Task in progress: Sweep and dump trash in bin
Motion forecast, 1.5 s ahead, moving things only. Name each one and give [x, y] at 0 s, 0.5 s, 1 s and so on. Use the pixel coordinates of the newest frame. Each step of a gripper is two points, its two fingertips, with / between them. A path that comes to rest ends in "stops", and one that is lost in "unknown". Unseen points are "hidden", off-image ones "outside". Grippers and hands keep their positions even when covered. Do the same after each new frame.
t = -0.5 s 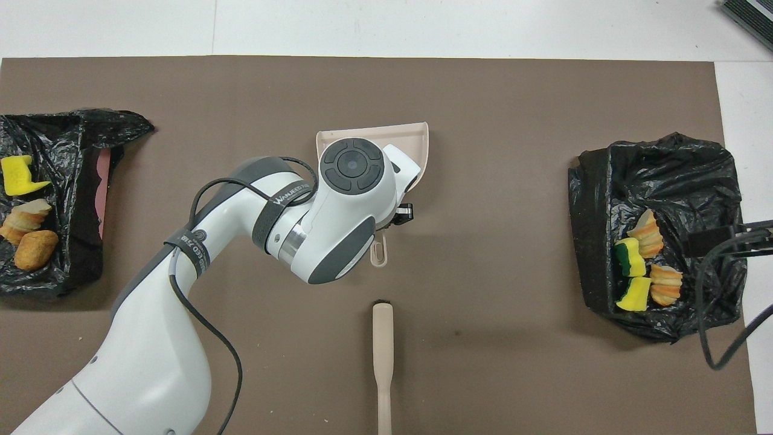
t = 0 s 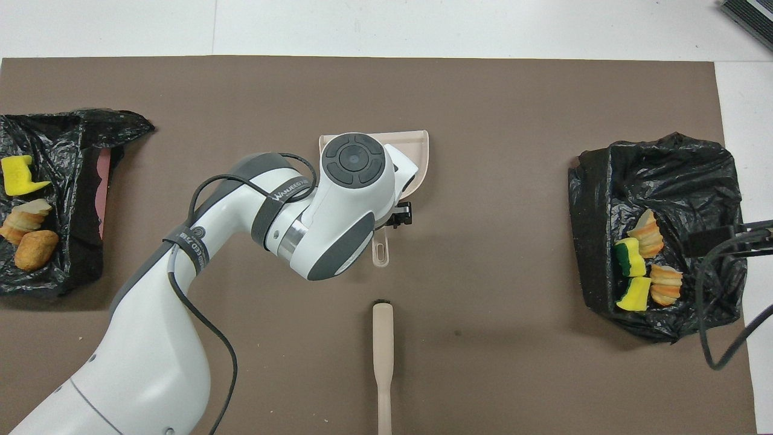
robot's left gripper: [386, 220]/[341, 223] [296, 212]/[241, 210] [173, 235]/[105, 226] [79, 238]/[3, 225]

